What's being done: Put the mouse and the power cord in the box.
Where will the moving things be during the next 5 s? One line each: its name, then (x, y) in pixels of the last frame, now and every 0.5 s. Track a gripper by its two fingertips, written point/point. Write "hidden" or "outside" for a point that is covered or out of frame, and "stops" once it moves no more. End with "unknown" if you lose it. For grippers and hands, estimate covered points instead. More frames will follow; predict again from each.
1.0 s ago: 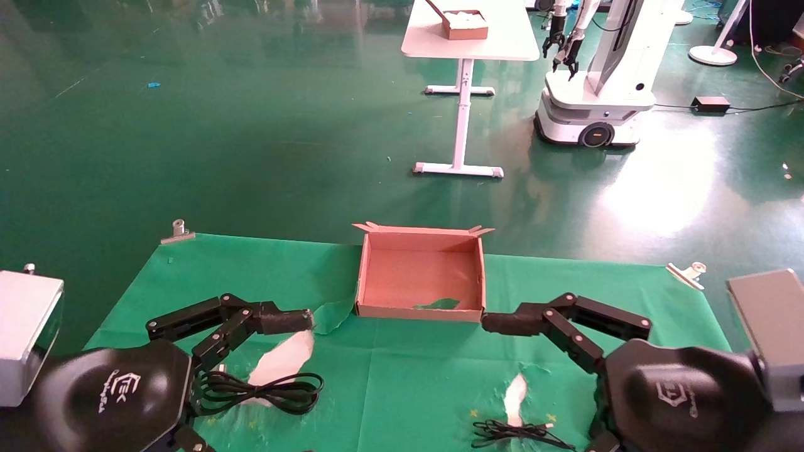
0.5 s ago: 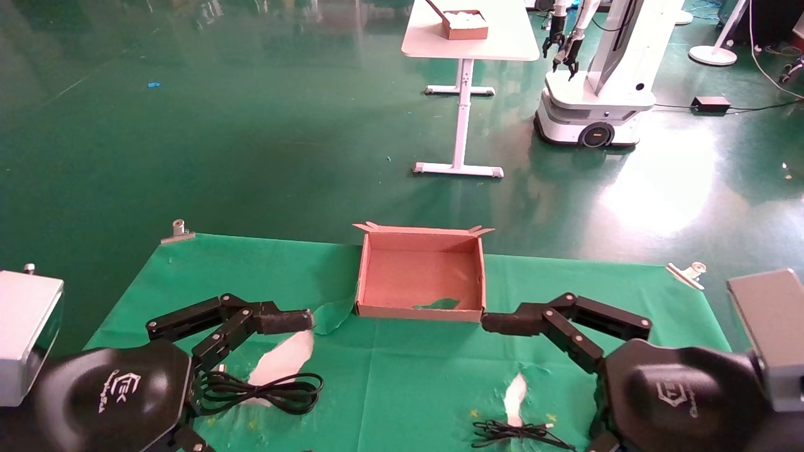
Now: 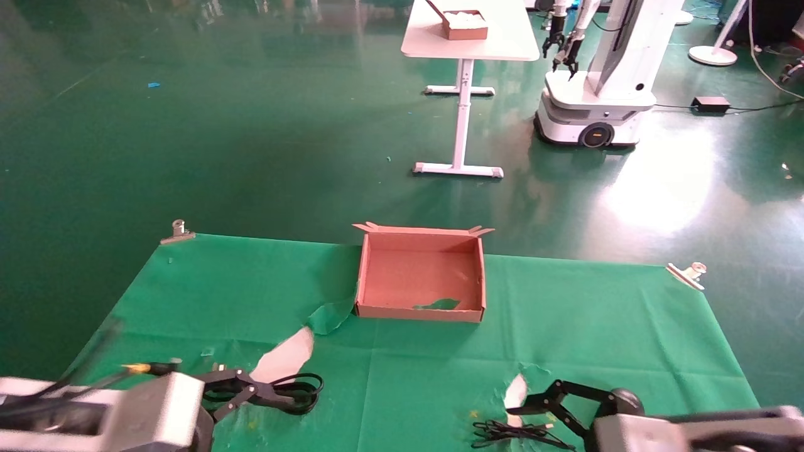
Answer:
coiled black power cord: (256, 394) (256, 394) (256, 394) (256, 394) (256, 394) (256, 394) (257, 386) (262, 378) (367, 297) (425, 274) (426, 292)
black wired mouse: (528, 444) (528, 444) (528, 444) (528, 444) (528, 444) (528, 444) (530, 440) (532, 437) (594, 379) (630, 323) (612, 287)
robot's left gripper: outside/(287, 416) (258, 434)/(269, 377) (256, 408)/(265, 358) (255, 404)/(265, 355) (255, 403)/(265, 355) (257, 400)/(265, 357) (261, 393)/(266, 366) (268, 375)/(270, 366) (354, 293)/(354, 286) (415, 282)/(415, 275) (417, 287)/(418, 278)
robot's right gripper: outside/(513, 407) outside/(533, 391) outside/(555, 396) outside/(536, 398) (518, 440)/(519, 386) (516, 435)/(517, 390) (514, 427)/(515, 400) (515, 410)/(515, 402) (554, 327)/(555, 323) (614, 266)/(615, 262) (608, 236)/(610, 232)

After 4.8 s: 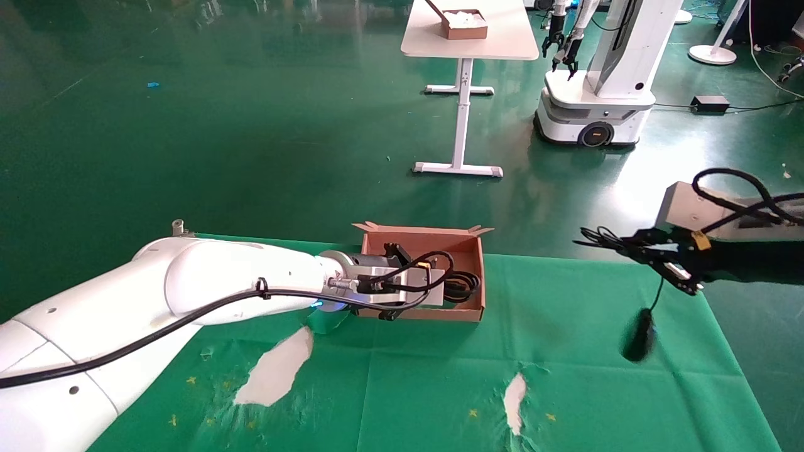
black wired mouse: (636, 303) (577, 262) (487, 236) (420, 262) (427, 266) (435, 270) (440, 273) stops
robot's left gripper: (416, 286)/(417, 279) (400, 272)/(401, 257) (300, 268)/(297, 236) (274, 286)/(272, 242) (272, 289)/(270, 242) (285, 307)/(281, 260) (327, 359)/(316, 310) (356, 387)/(342, 331) (351, 407)/(339, 333) (302, 451)/(301, 338) outside/(298, 339)
robot's right gripper: (618, 246)/(620, 241) (575, 219)/(577, 215) (471, 186)/(472, 182) (417, 224)/(417, 221) (428, 244)/(429, 240) (422, 258)/(428, 243) (418, 282)/(435, 250) (430, 303)/(454, 255) (458, 352)/(477, 280) (492, 438)/(497, 326) (492, 438)/(498, 326)

